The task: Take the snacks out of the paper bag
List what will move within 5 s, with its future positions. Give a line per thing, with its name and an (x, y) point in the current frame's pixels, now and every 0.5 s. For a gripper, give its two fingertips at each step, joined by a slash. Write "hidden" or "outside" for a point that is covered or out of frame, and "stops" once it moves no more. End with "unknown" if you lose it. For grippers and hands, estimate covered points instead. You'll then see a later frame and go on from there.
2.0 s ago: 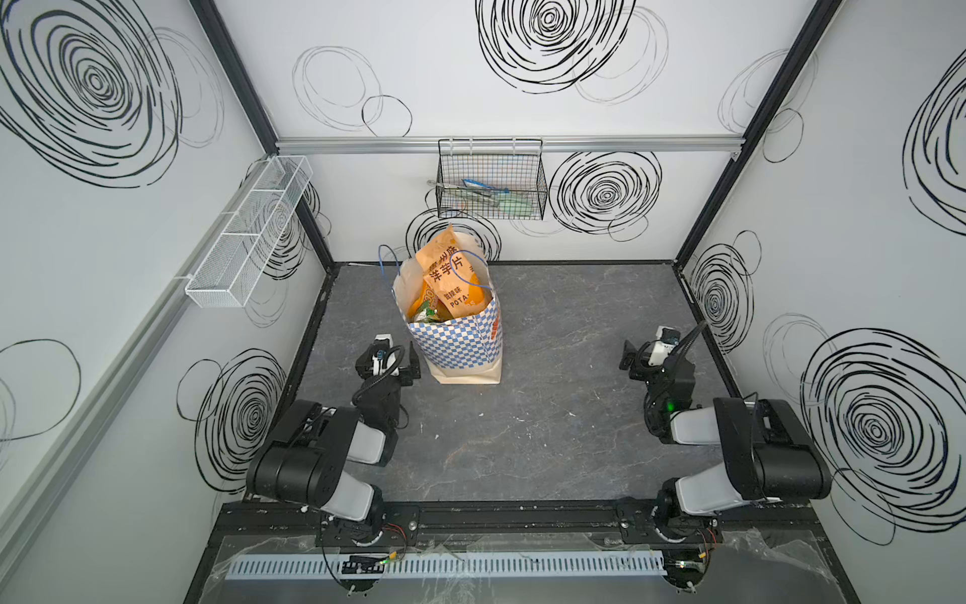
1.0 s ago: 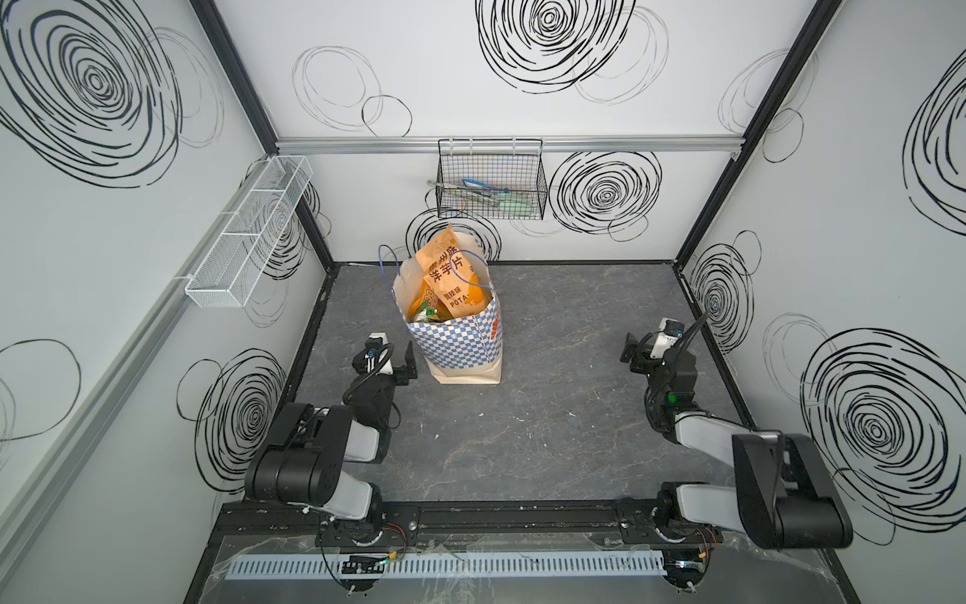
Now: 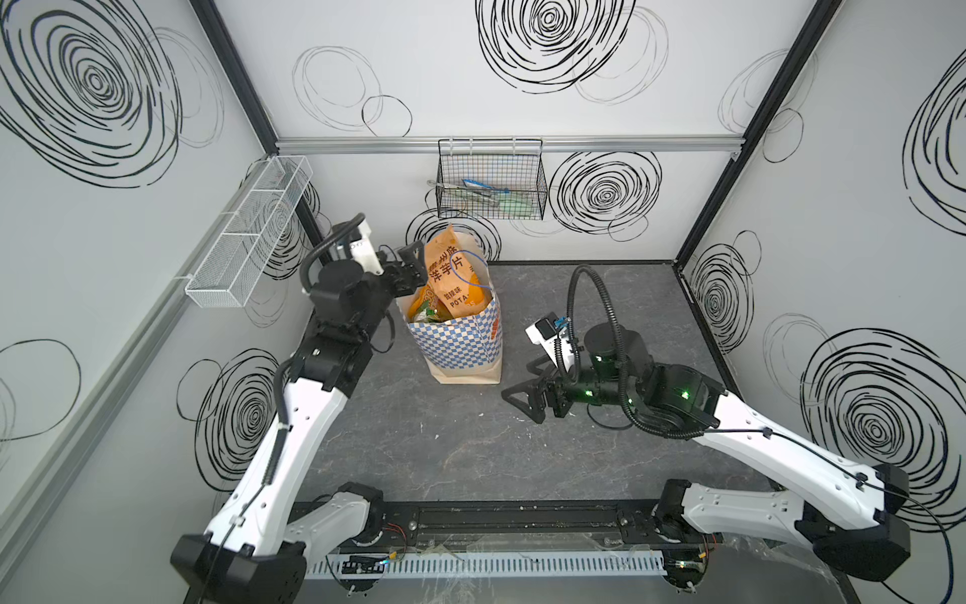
orange potato chip pouch: (454, 276) (454, 276) (459, 275) (450, 258) (448, 203) (524, 196) (583, 302) (598, 358) (601, 374) (592, 372) (589, 371)
left gripper: (411, 245)/(426, 251) (436, 231)/(448, 247) (444, 253)/(449, 261) (434, 240)/(438, 246) (433, 212)/(438, 219) (492, 207)/(496, 216) (571, 299)/(574, 307) (581, 344)/(584, 350) (572, 361)/(575, 367) (574, 329)/(586, 329) (530, 269)/(549, 269)
right gripper: (503, 394)/(528, 365) (504, 392)/(532, 360) (510, 391)/(537, 358) (512, 384)/(542, 355) (540, 364)/(572, 341) (574, 355)/(607, 336) (599, 377)/(634, 364) (602, 405)/(637, 399) (595, 415)/(628, 411) (584, 403)/(618, 398) (562, 373)/(597, 365)

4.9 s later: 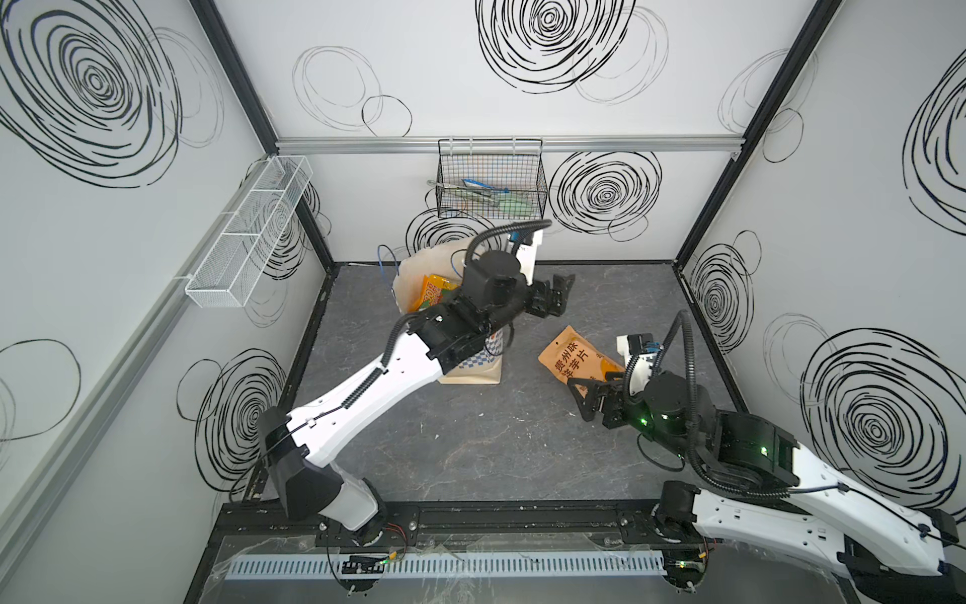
small green snack packet: hidden (429, 314) (429, 314) hidden hidden (435, 308) (429, 281) (461, 264) (524, 322) (547, 385) (551, 406)
left gripper: (555, 278)/(575, 276) (427, 236)/(444, 242) (424, 285)/(435, 302) (431, 295)/(438, 307) (437, 305)/(442, 312) (433, 290)/(437, 294) (421, 260)/(425, 264) (448, 244)/(453, 250) (521, 303)/(526, 308) (549, 368)/(554, 371) (547, 384)/(553, 387)
right gripper: (569, 381)/(605, 373) (533, 341)/(563, 334) (516, 341)/(548, 331) (516, 342)/(547, 331) (515, 343)/(546, 331) (515, 341)/(546, 329) (515, 340)/(546, 328) (524, 335)/(559, 323) (559, 339)/(594, 331) (579, 383)/(612, 379) (583, 393)/(615, 388)

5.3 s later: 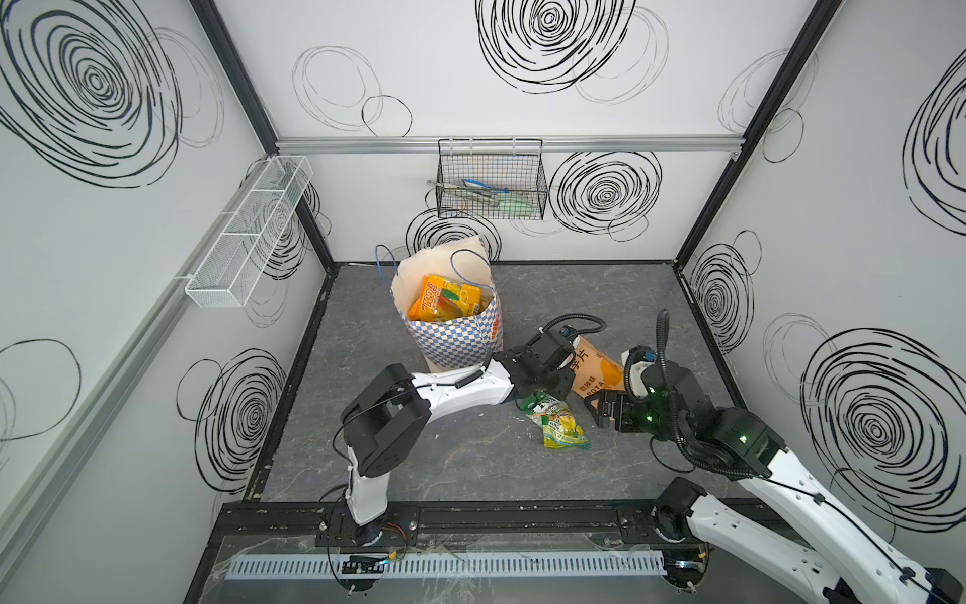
left gripper: (546, 394)/(552, 397) (553, 353)/(569, 355) (539, 303)/(557, 303) (443, 254)/(459, 258) (427, 266)/(440, 281) (446, 283)/(460, 297) (459, 299)/(475, 310) (460, 304)/(471, 311) (462, 301)/(466, 306) (455, 288)/(460, 293) (447, 272)/(451, 276)
right gripper: (586, 399)/(617, 394) (582, 383)/(615, 381) (571, 366)/(604, 365) (526, 354)/(559, 345) (484, 341)/(517, 328) (488, 345)/(521, 332) (494, 349)/(527, 336) (497, 349)/(530, 335) stops

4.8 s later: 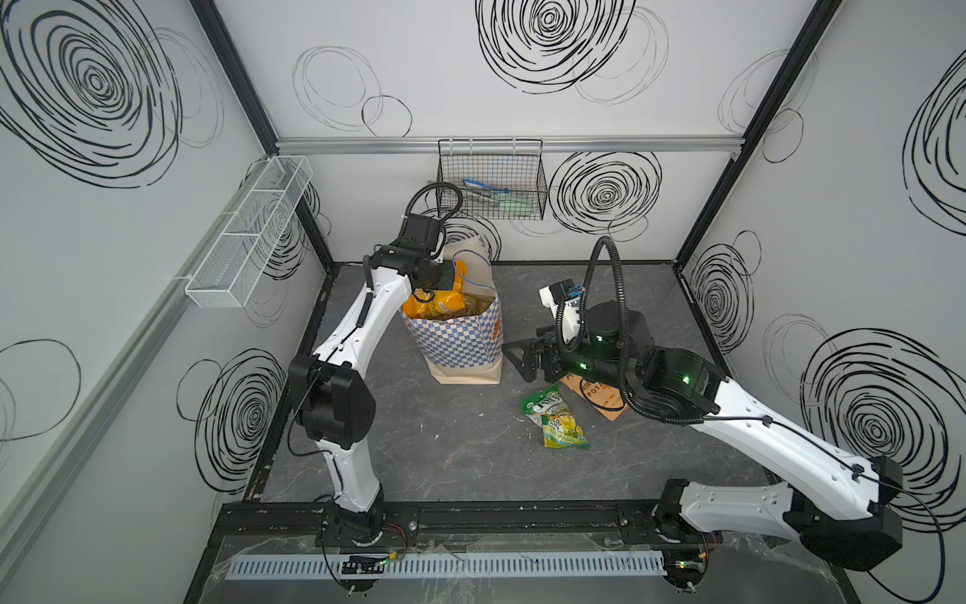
yellow snack packet: (436, 293) (426, 277) (427, 248) (473, 262) (504, 362) (494, 404) (485, 414) stops
left gripper: (450, 276)/(454, 281) (441, 261)/(445, 266) (435, 238)/(440, 244) (467, 263)/(472, 269) (502, 361)/(506, 366) (498, 402)/(502, 407) (490, 413)/(497, 418) (490, 392)/(507, 400) (496, 327)/(514, 328) (477, 311)/(493, 316) (458, 294)/(473, 303)
right gripper: (501, 346)/(534, 331) (502, 345)/(535, 330) (510, 340)/(543, 326) (538, 324)/(572, 315) (570, 328)/(603, 324) (562, 364)/(594, 358) (555, 381)/(587, 372) (551, 381)/(583, 372) (538, 376)/(570, 367) (533, 377)/(565, 367) (528, 377)/(560, 367)

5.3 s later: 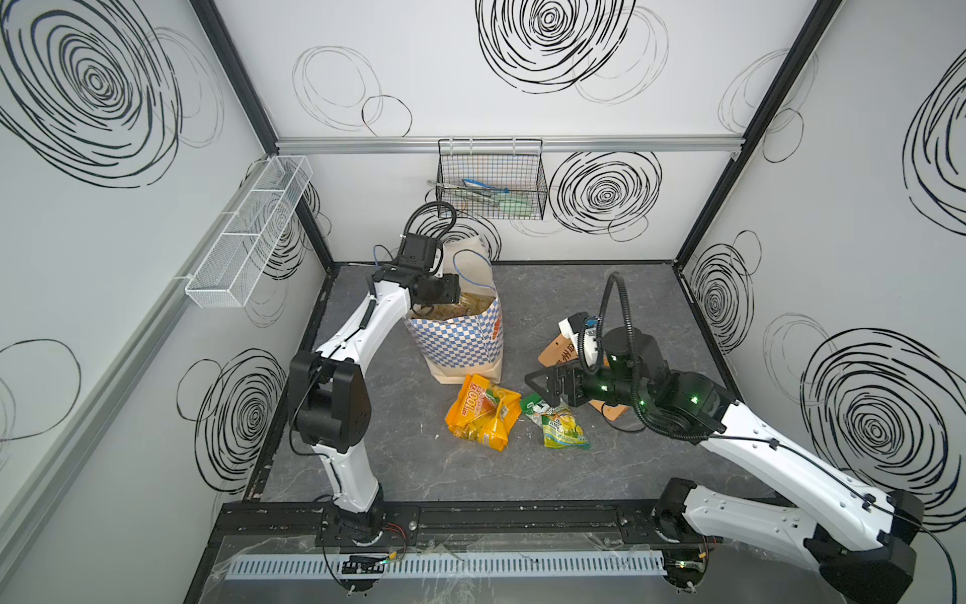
left gripper: (447, 284)/(460, 296) (455, 303)/(471, 311) (459, 313)/(474, 318) (466, 314)/(474, 319) (466, 310)/(470, 315) (458, 291)/(462, 296) (450, 269)/(459, 278) (455, 281)/(470, 291) (461, 302)/(479, 311) (464, 310)/(481, 317) (466, 311)/(475, 316)
right gripper: (525, 377)/(557, 367) (526, 374)/(558, 363) (527, 373)/(558, 362) (527, 371)/(558, 361) (530, 365)/(563, 356) (535, 361)/(568, 352) stops

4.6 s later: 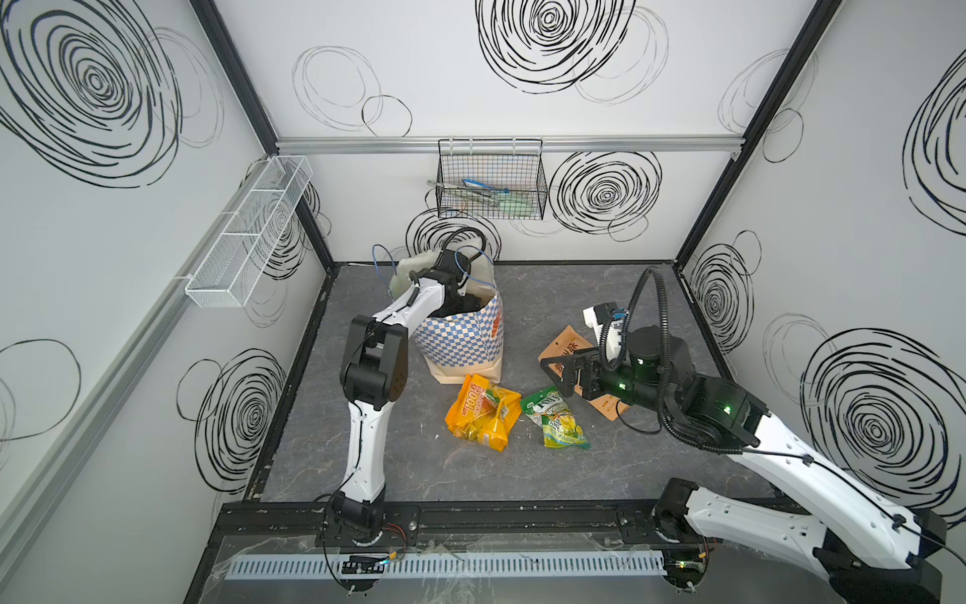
gold foil snack bag: (456, 316) (456, 316) (456, 316) (456, 311) (455, 304) (453, 297) (448, 285) (439, 260) (431, 238) (494, 238) (570, 267)
left gripper: (465, 311)/(481, 317) (466, 311)/(473, 316) (466, 309)/(471, 313) (462, 300)/(466, 305) (459, 286)/(464, 291) (456, 272)/(460, 276) (450, 260)/(454, 264) (433, 239)/(438, 243) (417, 226)/(422, 231) (476, 225)/(481, 231) (560, 251)/(565, 258)
right gripper: (539, 359)/(572, 352) (540, 359)/(573, 352) (540, 359)/(574, 352) (540, 359)/(574, 352) (540, 359)/(574, 352) (540, 359)/(574, 352) (539, 359)/(572, 350) (540, 350)/(574, 341) (544, 347)/(578, 338) (563, 341)/(599, 332) (598, 345)/(632, 337)

